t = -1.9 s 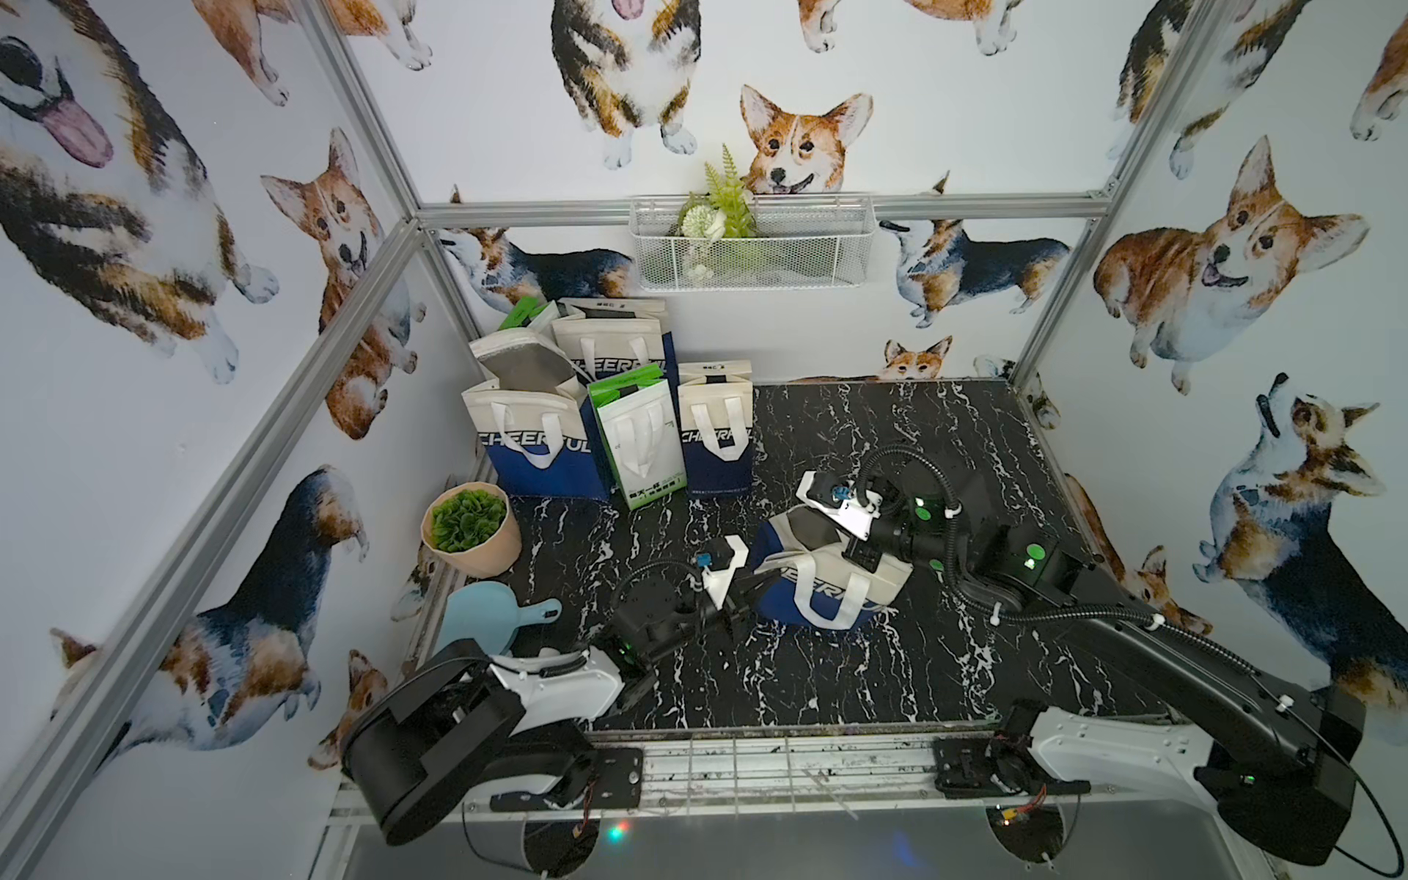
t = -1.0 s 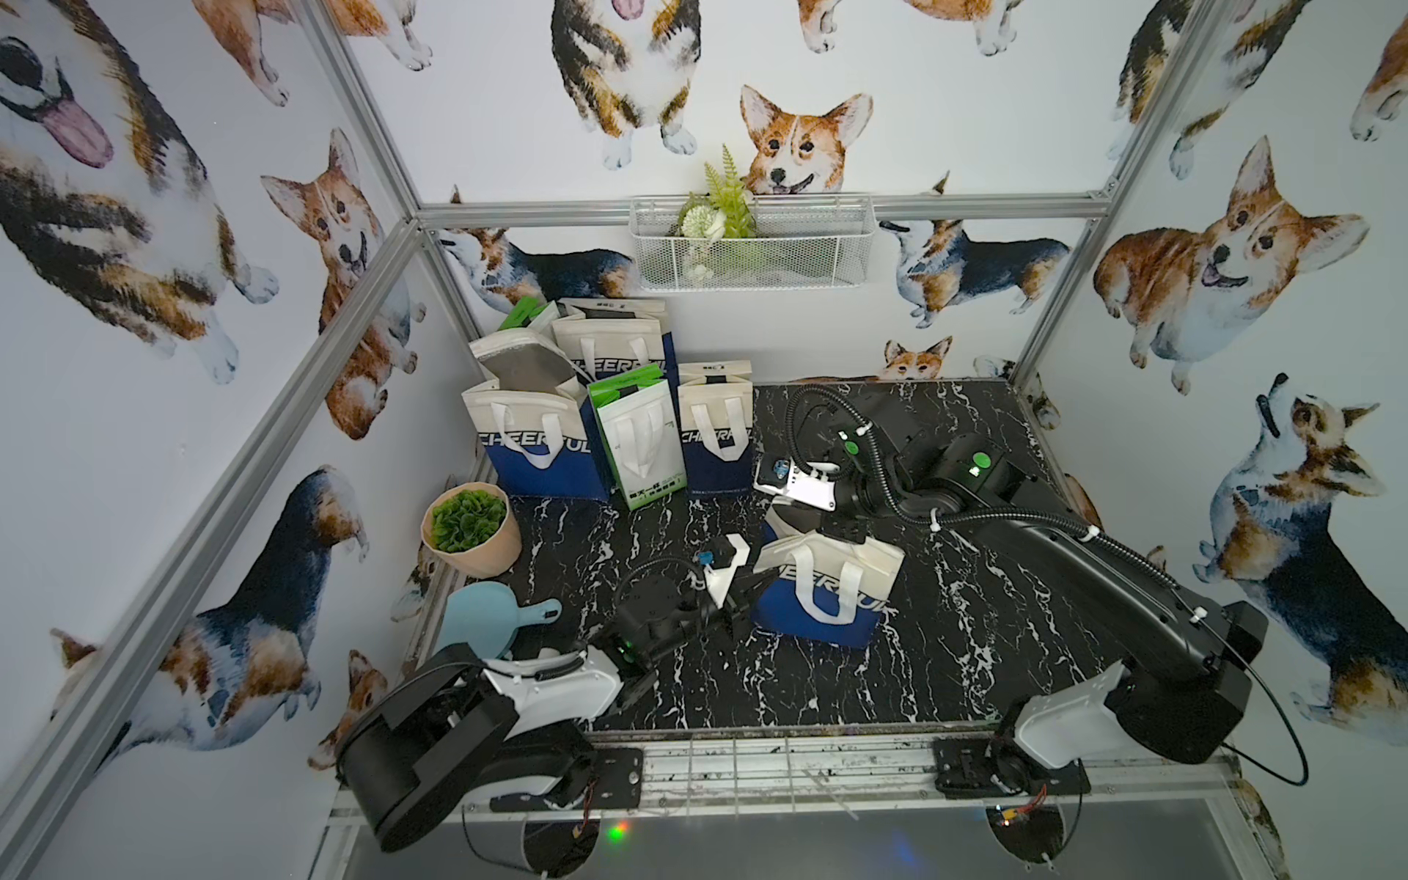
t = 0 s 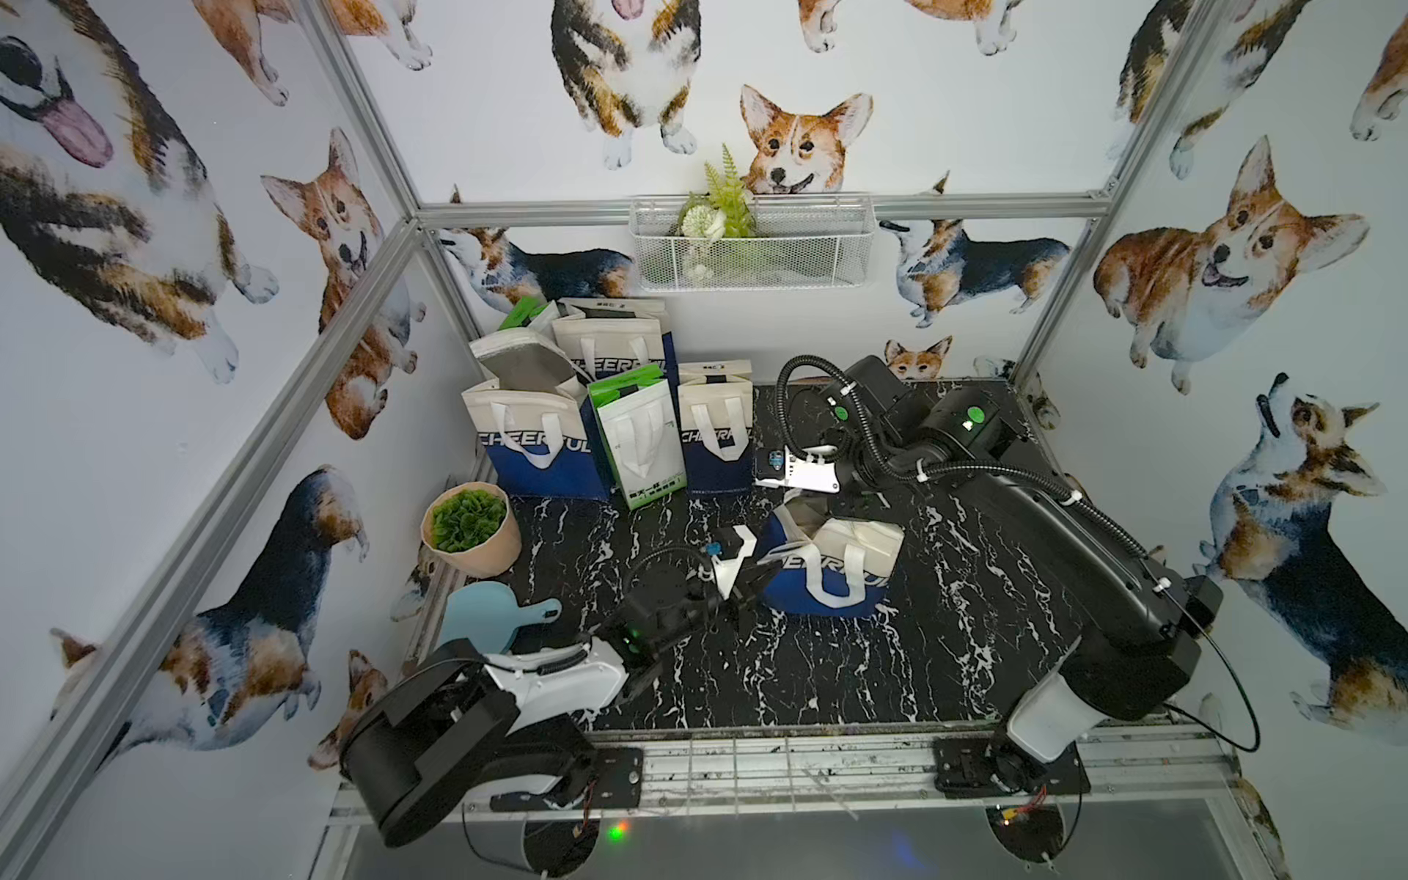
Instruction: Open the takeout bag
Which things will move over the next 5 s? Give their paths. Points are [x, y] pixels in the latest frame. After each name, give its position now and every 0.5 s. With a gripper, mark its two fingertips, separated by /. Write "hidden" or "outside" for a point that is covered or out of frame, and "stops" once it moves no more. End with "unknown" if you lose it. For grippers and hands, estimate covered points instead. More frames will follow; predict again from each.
right gripper: [810, 506]/[854, 517] [806, 511]/[850, 528] [802, 517]/[846, 539] [801, 519]/[845, 545] [802, 520]/[848, 544] [803, 521]/[851, 544] [802, 522]/[850, 543] [793, 529]/[839, 547] [778, 537]/[823, 552] [792, 532]/[840, 548] [812, 526]/[865, 543]

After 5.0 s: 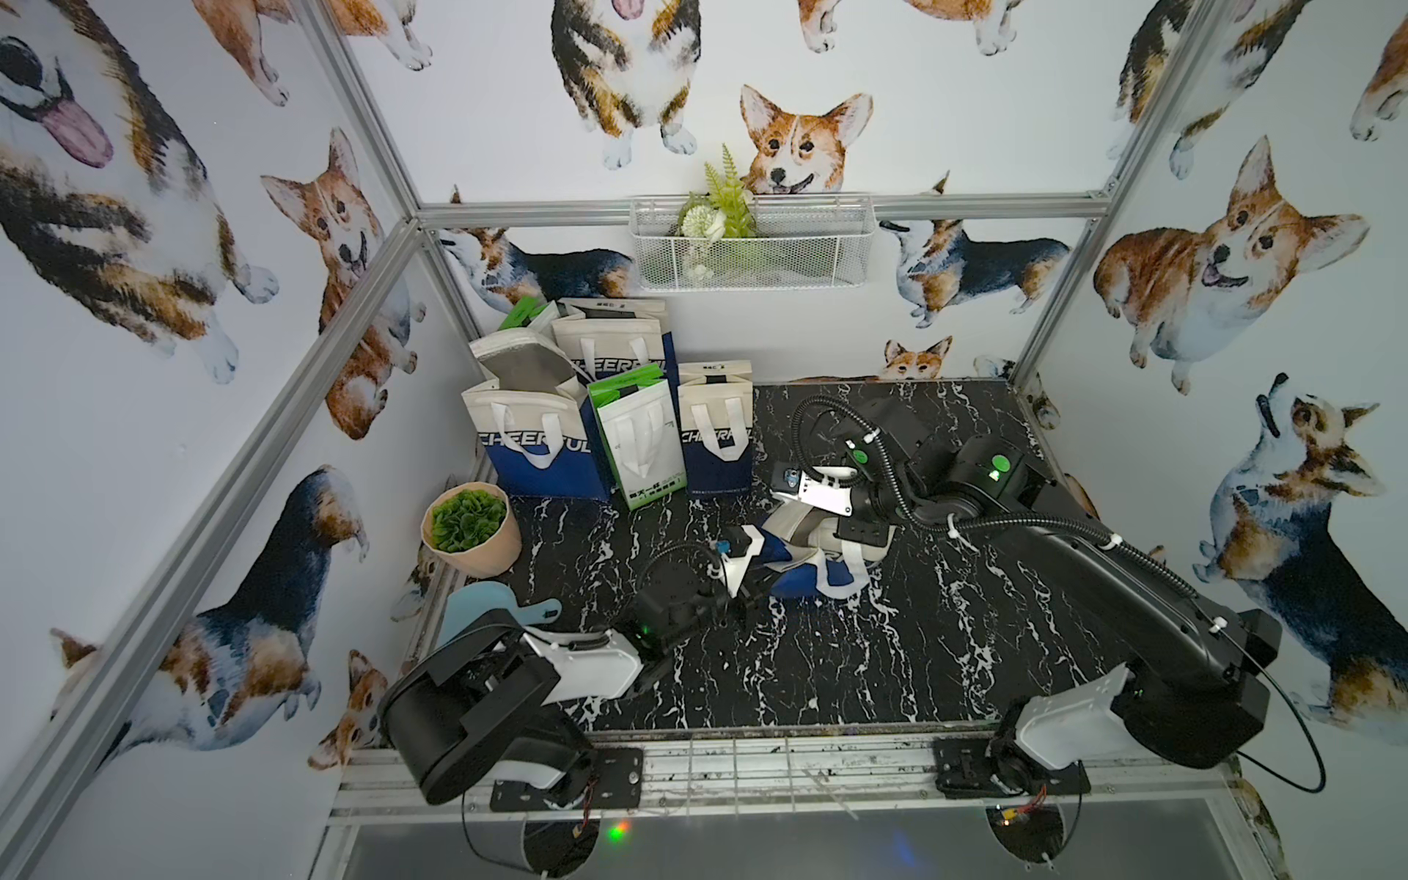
blue and white takeout bag: [821, 550] [818, 552] [816, 541] [801, 541] [764, 517] [727, 476] [716, 463] stops
narrow navy and white bag: [715, 427] [715, 427] [715, 427] [715, 427] [715, 427] [713, 402] stops
left gripper: [781, 565]/[781, 574] [777, 568]/[777, 576] [777, 563]/[777, 572] [772, 557]/[772, 565] [728, 518]/[730, 527] [689, 473]/[693, 482] [671, 477]/[683, 491] [632, 536]/[657, 548] [624, 540]/[651, 551] [626, 529]/[651, 538] [623, 518]/[648, 527]
right gripper: [812, 526]/[865, 543] [807, 521]/[860, 537] [799, 497]/[847, 515] [832, 477]/[865, 506] [865, 516]/[881, 535] [871, 525]/[884, 543] [857, 535]/[869, 547] [869, 572]/[882, 590] [888, 575]/[899, 595] [906, 568]/[915, 587] [919, 557]/[926, 577]

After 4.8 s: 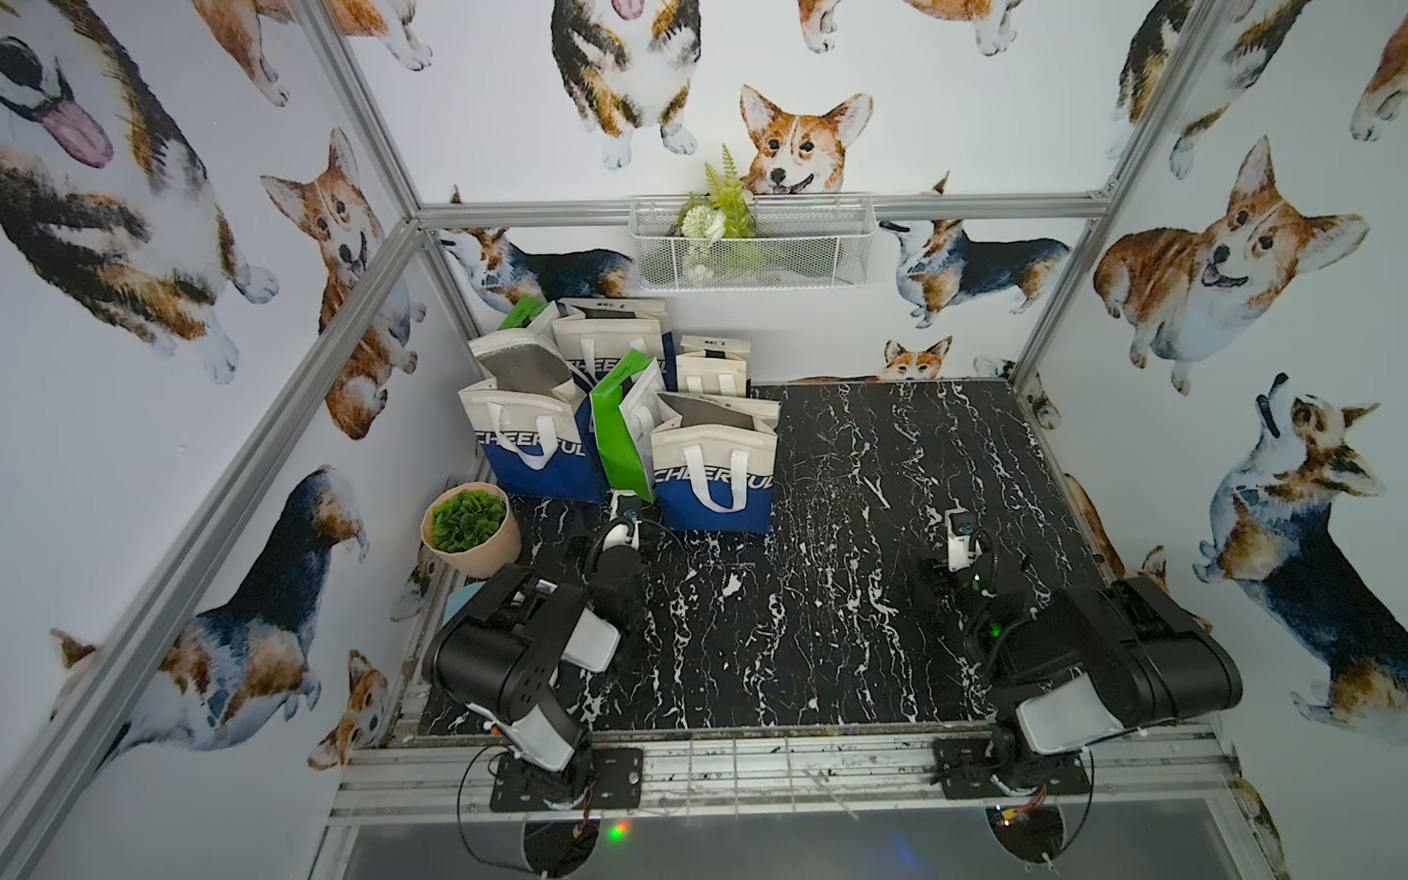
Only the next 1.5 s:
left gripper: [627, 521]/[651, 530] [618, 514]/[643, 523] [609, 507]/[635, 516] [601, 499]/[627, 508]
right gripper: [917, 563]/[924, 583] [922, 549]/[928, 568] [926, 534]/[933, 552] [931, 519]/[937, 537]

